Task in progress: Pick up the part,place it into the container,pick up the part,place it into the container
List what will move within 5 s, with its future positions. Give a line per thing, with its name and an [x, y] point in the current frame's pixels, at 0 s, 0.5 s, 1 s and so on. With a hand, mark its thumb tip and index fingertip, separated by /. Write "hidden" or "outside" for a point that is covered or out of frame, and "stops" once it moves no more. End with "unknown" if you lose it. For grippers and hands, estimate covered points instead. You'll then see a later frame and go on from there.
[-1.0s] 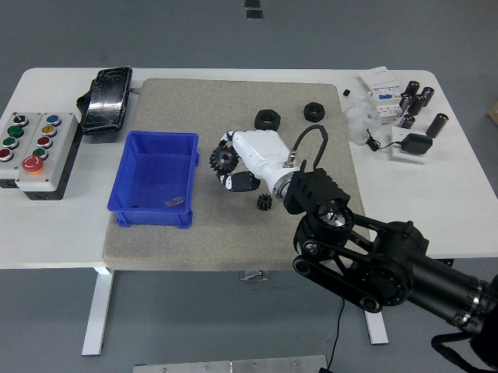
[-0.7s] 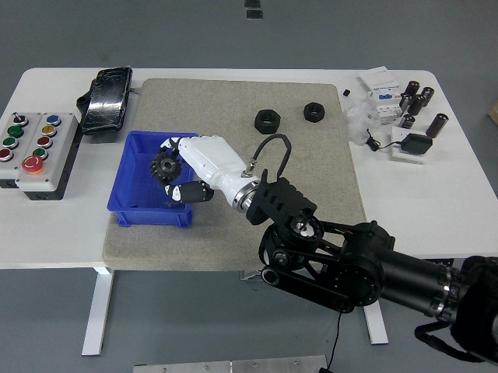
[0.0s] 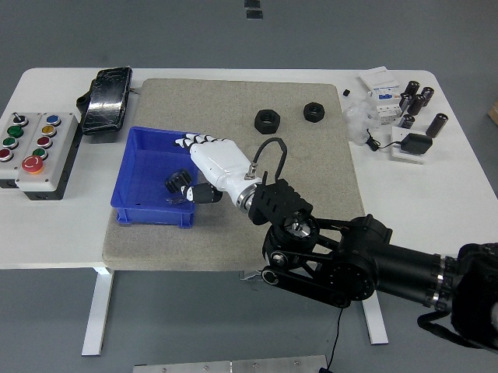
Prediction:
large black gear: [178, 182] [135, 186] [134, 186] [134, 186] [136, 186] [146, 190] [167, 197] [185, 202] [183, 202] [176, 202] [181, 203]
small black gear: hidden hidden hidden hidden [264, 201] [264, 195] [229, 169] [190, 169] [187, 172] [194, 169] [194, 169]
blue plastic bin: [156, 177] [149, 179] [149, 179] [149, 179] [151, 180] [161, 183] [169, 186] stops
white and black robot hand (right): [183, 188]/[176, 142] [184, 182]/[182, 135] [207, 222]/[203, 181] [244, 222]/[239, 187] [258, 218]/[256, 196] [259, 207]/[257, 191] [225, 179]/[223, 161] [188, 181]/[182, 154] [190, 171]/[187, 126] [234, 143]/[248, 104] [299, 140]/[303, 121]
human hand (left): outside outside outside outside outside [142, 163]/[114, 197] [81, 89]/[82, 113] outside outside outside outside

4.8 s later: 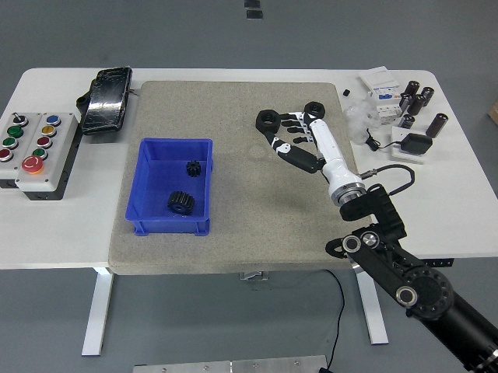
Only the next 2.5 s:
white and black robot hand (right): [267, 134]/[277, 117] [348, 148]/[342, 127] [350, 160]/[346, 138] [360, 154]/[356, 129] [375, 142]/[369, 115] [390, 140]/[387, 110]

